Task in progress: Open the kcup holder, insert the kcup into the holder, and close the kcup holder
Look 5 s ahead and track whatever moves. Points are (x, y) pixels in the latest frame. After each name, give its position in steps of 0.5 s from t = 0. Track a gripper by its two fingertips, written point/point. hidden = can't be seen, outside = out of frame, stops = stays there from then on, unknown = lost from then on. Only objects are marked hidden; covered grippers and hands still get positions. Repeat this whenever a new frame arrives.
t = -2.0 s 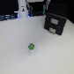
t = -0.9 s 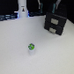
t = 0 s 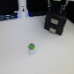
black k-cup holder drawer with silver handle: (56, 19) (56, 19) (56, 19) (56, 19) (56, 19) (56, 19) (55, 21) (55, 22) (54, 24) (54, 27) (53, 29)
robot gripper: (50, 11)/(60, 13) (52, 15)/(61, 17) (51, 19)/(61, 22) (51, 21)/(60, 24) (51, 22)/(59, 24) (51, 22)/(58, 24) (51, 24)/(58, 26) (50, 26)/(57, 29) (49, 29)/(57, 32) (47, 34)/(56, 37) (45, 36)/(54, 41)

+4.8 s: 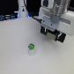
robot gripper: (46, 36)/(55, 39) (43, 37)/(51, 42) (39, 38)/(47, 45) (35, 39)/(43, 48) (34, 41)/(39, 51) (32, 43)/(35, 54) (28, 45)/(29, 57) (29, 42)/(30, 52) (29, 41)/(31, 51) (30, 40)/(32, 51) (30, 40)/(34, 50)

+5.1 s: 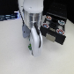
white k-cup with green lid: (31, 49) (31, 49) (31, 49) (32, 50) (36, 44) (41, 36) (46, 28) (53, 19) (59, 14) (60, 14) (59, 16)
robot gripper: (30, 41)/(33, 51) (30, 45)/(32, 54) (30, 45)/(32, 54) (31, 46)/(32, 52) (34, 40)/(37, 45) (39, 32)/(43, 37) (44, 23)/(49, 28) (50, 14)/(57, 17) (56, 10)/(63, 12) (57, 10)/(65, 12) (56, 12)/(64, 14)

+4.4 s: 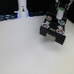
white k-cup with green lid: (60, 13) (59, 15) (58, 18) (57, 20) (57, 18) (56, 17) (55, 19) (55, 20) (54, 23) (54, 25) (54, 26)
robot gripper: (57, 10)/(65, 12) (56, 12)/(64, 14) (56, 14)/(63, 16) (55, 16)/(62, 18) (54, 14)/(61, 17) (54, 13)/(60, 16) (53, 15)/(60, 17) (52, 16)/(59, 19) (52, 20)/(58, 22) (51, 21)/(60, 24) (50, 20)/(62, 23)

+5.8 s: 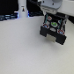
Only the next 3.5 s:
black k-cup holder drawer with silver handle: (53, 30) (53, 30) (53, 30) (54, 28) (54, 26) (55, 24) (55, 22) (56, 19)
robot gripper: (46, 23)/(59, 28) (45, 31)/(58, 36) (45, 37)/(57, 42) (46, 36)/(58, 39) (48, 34)/(59, 35) (50, 32)/(60, 32) (52, 29)/(61, 29) (55, 26)/(62, 26)

